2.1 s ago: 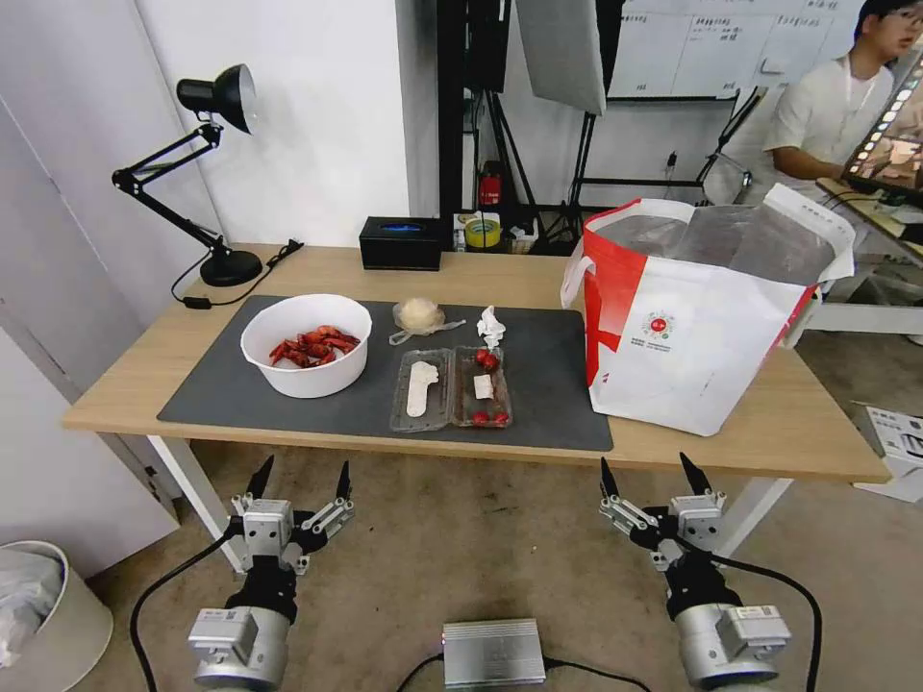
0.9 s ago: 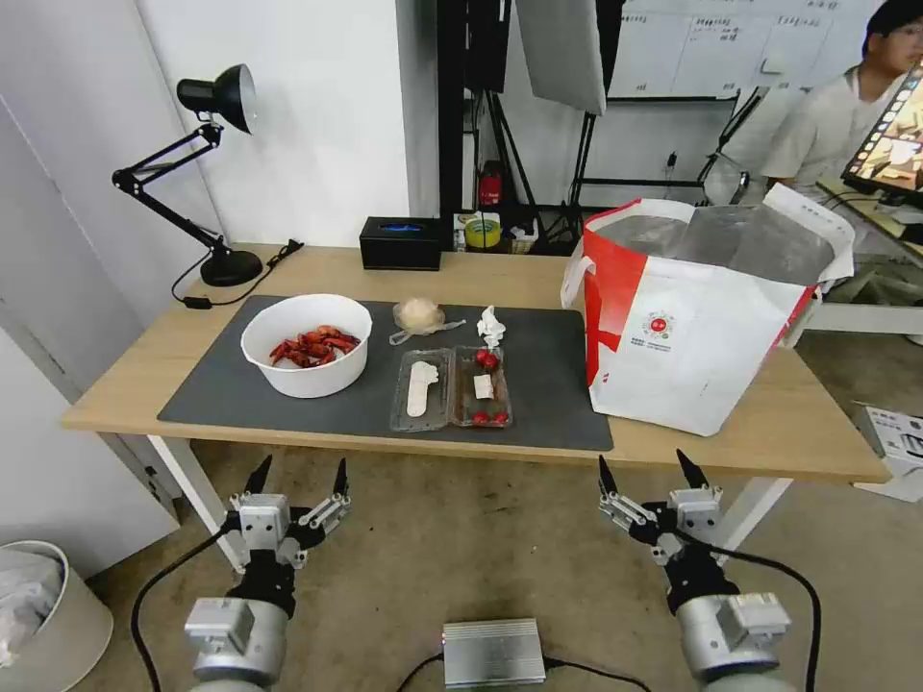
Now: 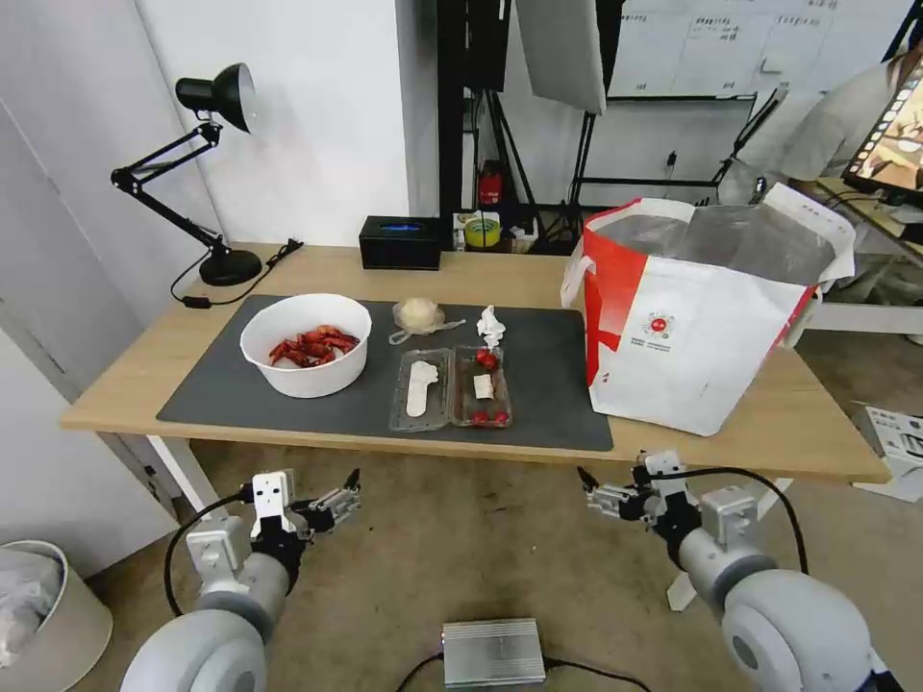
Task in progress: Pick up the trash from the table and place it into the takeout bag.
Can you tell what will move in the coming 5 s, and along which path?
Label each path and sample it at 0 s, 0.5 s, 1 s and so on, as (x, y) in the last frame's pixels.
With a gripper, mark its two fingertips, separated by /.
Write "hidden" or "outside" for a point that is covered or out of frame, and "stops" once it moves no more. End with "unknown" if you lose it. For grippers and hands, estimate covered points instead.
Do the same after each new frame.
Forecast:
robot's left gripper: (291, 480)/(358, 470) (301, 481)/(364, 468) (315, 487)/(375, 469) (364, 474)/(406, 441) (383, 463)/(413, 418) (407, 446)/(436, 402) (422, 442)/(451, 399) (433, 438)/(462, 395) (430, 435)/(459, 392) (421, 431)/(448, 387) (408, 422)/(434, 378)
robot's right gripper: (644, 455)/(581, 471) (633, 450)/(571, 467) (625, 440)/(564, 458) (628, 437)/(567, 456) (625, 435)/(564, 455) (628, 435)/(566, 455) (633, 437)/(570, 456) (640, 437)/(577, 455) (640, 437)/(577, 455) (638, 442)/(574, 459) (637, 448)/(573, 464)

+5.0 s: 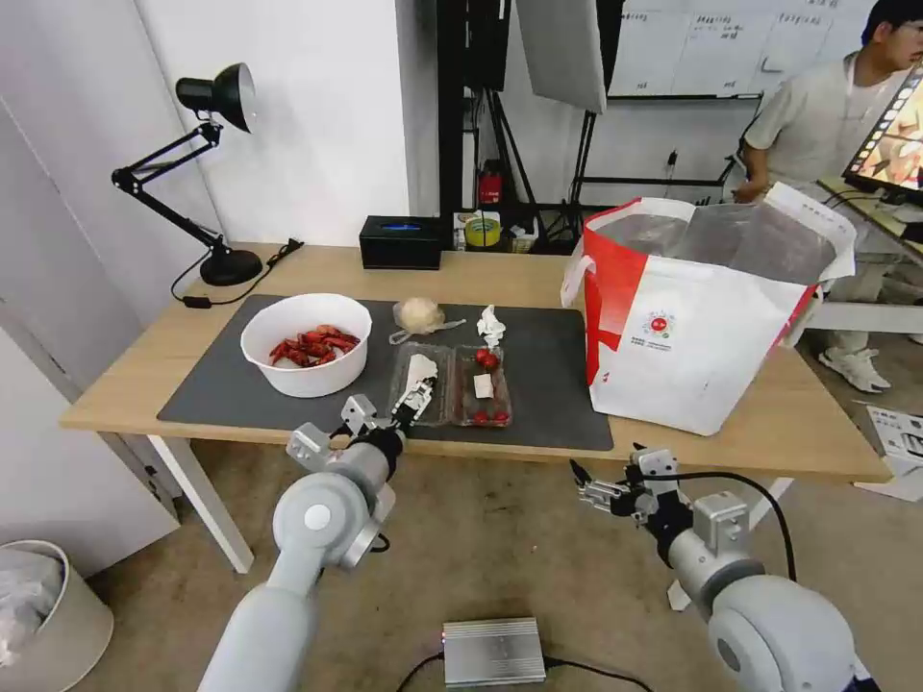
clear plastic clamshell box: (451, 386) (454, 384) (460, 382) (473, 380) (479, 382) stops
robot's left gripper: (408, 422)/(434, 378) (407, 403)/(433, 359) (417, 398)/(441, 354) (447, 394)/(473, 350) (448, 394)/(480, 356) (431, 359)/(468, 371) (467, 384)/(474, 388) (486, 386)/(486, 386) stops
robot's right gripper: (637, 448)/(573, 464) (637, 449)/(573, 465) (640, 453)/(575, 469) (650, 458)/(583, 475) (656, 458)/(588, 475) (655, 445)/(587, 462) (646, 429)/(583, 438) (645, 408)/(585, 413) (624, 392)/(572, 386) (579, 368)/(541, 340) (536, 374)/(497, 345)

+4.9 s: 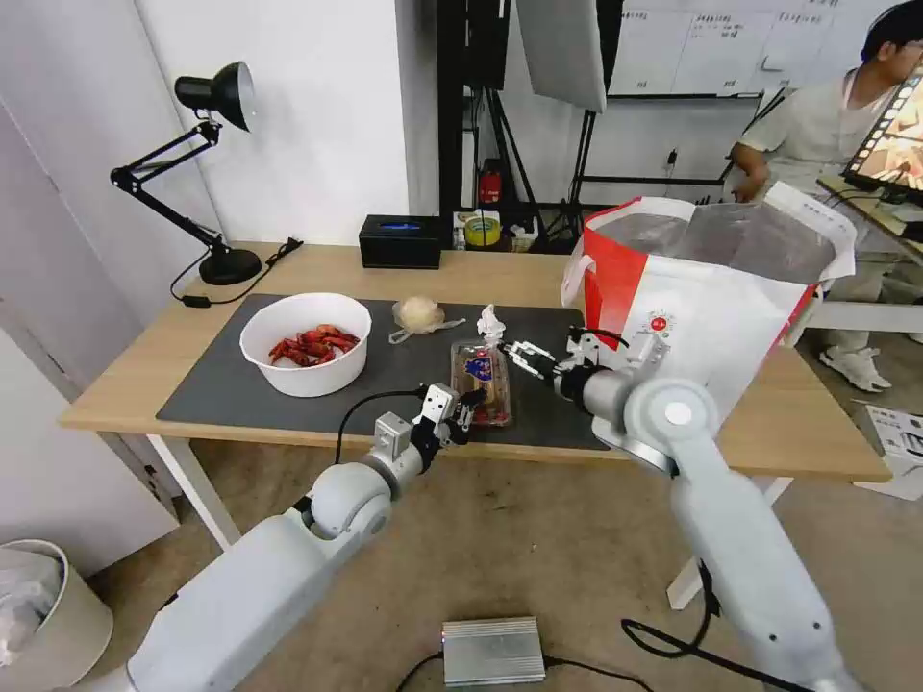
clear plastic clamshell box: (480, 384) (479, 384) (479, 384) (478, 383) (477, 383) (476, 382) (476, 383) (479, 375) (496, 332) (512, 289) (554, 239)
robot's left gripper: (482, 391)/(483, 392) (488, 389)/(489, 389) (486, 389)/(486, 389) (483, 389)/(483, 389) (484, 390)/(484, 390) (482, 388)/(482, 388) (482, 387)/(482, 387) (475, 384)/(475, 384) (412, 386)/(415, 387) (364, 395)/(401, 406) (340, 402)/(400, 418)
robot's right gripper: (542, 377)/(503, 348) (526, 362)/(487, 333) (509, 372)/(471, 343) (499, 375)/(460, 347) (493, 377)/(454, 349) (490, 377)/(460, 356) (482, 374)/(473, 367) (481, 371)/(480, 371) (481, 370)/(481, 370) (489, 322)/(489, 322) (553, 200)/(553, 199)

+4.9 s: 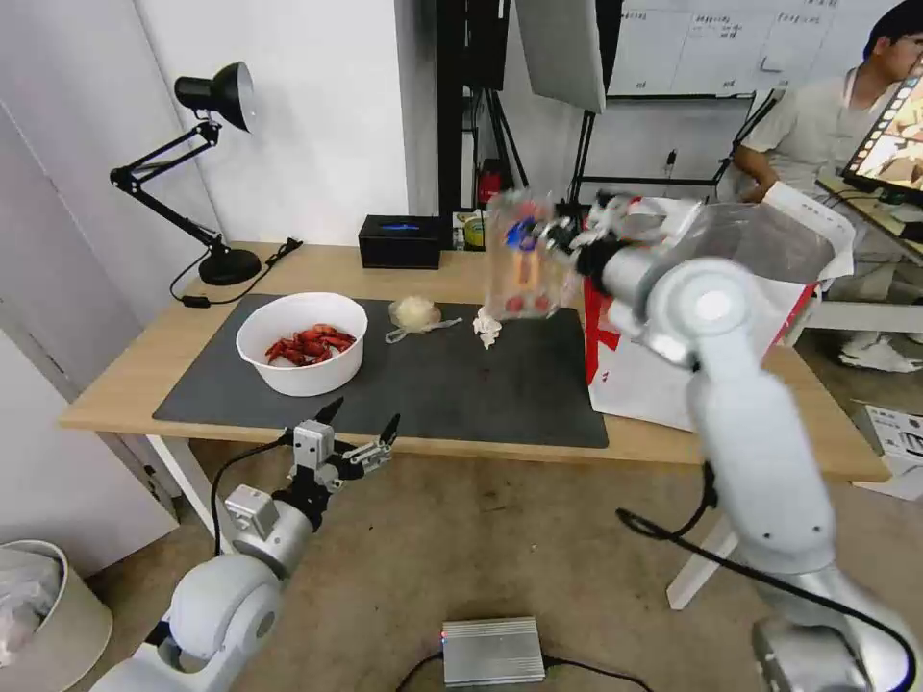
clear plastic clamshell box: (525, 255) (670, 174) (729, 183) (715, 230) (685, 251) hidden hidden hidden hidden hidden hidden
robot's left gripper: (340, 401)/(399, 417) (348, 406)/(408, 421) (357, 408)/(417, 423) (355, 407)/(415, 422) (352, 406)/(412, 423) (356, 407)/(416, 424) (339, 399)/(400, 416) (322, 404)/(383, 425) (298, 412)/(359, 429) (292, 423)/(353, 439) (289, 428)/(351, 443)
robot's right gripper: (532, 224)/(531, 224) (683, 122)/(683, 121) (765, 138)/(764, 138) (733, 198)/(733, 198) (734, 228)/(715, 221) (757, 233)/(705, 215) (691, 219)/(624, 233) (654, 332)/(593, 360) (627, 409)/(571, 422) (624, 422)/(569, 432) (623, 425)/(568, 435)

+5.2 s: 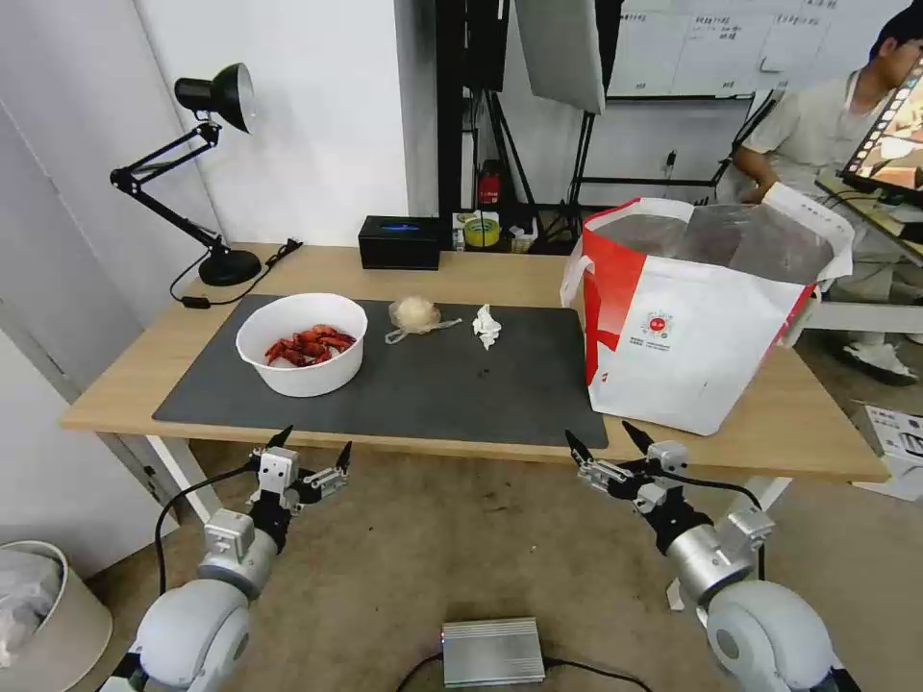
crumpled white tissue: (486, 326) (486, 326) (486, 326) (486, 326) (486, 326) (486, 326) (486, 326) (485, 325) (491, 317) (500, 305) (618, 221)
robot's left gripper: (289, 429)/(351, 444) (290, 423)/(352, 438) (280, 419)/(344, 432) (263, 430)/(328, 441) (260, 435)/(326, 445) (260, 436)/(326, 447) (262, 437)/(327, 448) (262, 437)/(328, 448) (260, 438)/(327, 449) (260, 439)/(327, 450) (269, 437)/(337, 448)
robot's right gripper: (623, 426)/(568, 435) (614, 403)/(560, 410) (560, 337)/(511, 340) (528, 295)/(477, 296) (510, 301)/(463, 306) (496, 311)/(451, 317) (497, 318)/(452, 325) (491, 325)/(468, 328) (488, 326)/(488, 326) (492, 302)/(491, 302) (607, 199)/(607, 199)

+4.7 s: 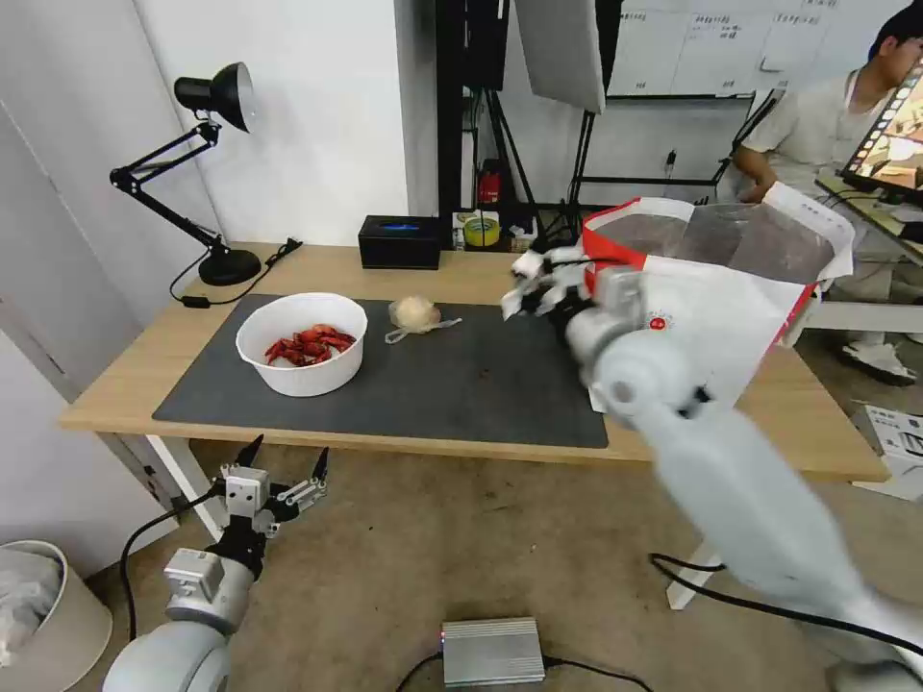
crumpled white tissue: (521, 284) (682, 179) (728, 216) (740, 239) hidden hidden hidden hidden hidden hidden hidden
robot's left gripper: (259, 439)/(327, 450) (274, 434)/(341, 446) (285, 426)/(350, 439) (288, 425)/(354, 438) (290, 428)/(356, 441) (289, 426)/(355, 440) (286, 424)/(353, 438) (271, 430)/(340, 444) (274, 432)/(341, 445) (275, 435)/(342, 448) (275, 439)/(341, 453)
robot's right gripper: (512, 274)/(512, 274) (679, 162)/(679, 162) (730, 197)/(730, 197) (742, 231)/(742, 231) (759, 236)/(737, 235) (783, 235)/(716, 231) (725, 211)/(655, 211) (641, 306)/(579, 320) (623, 395)/(565, 408) (617, 429)/(559, 441) (616, 434)/(559, 445)

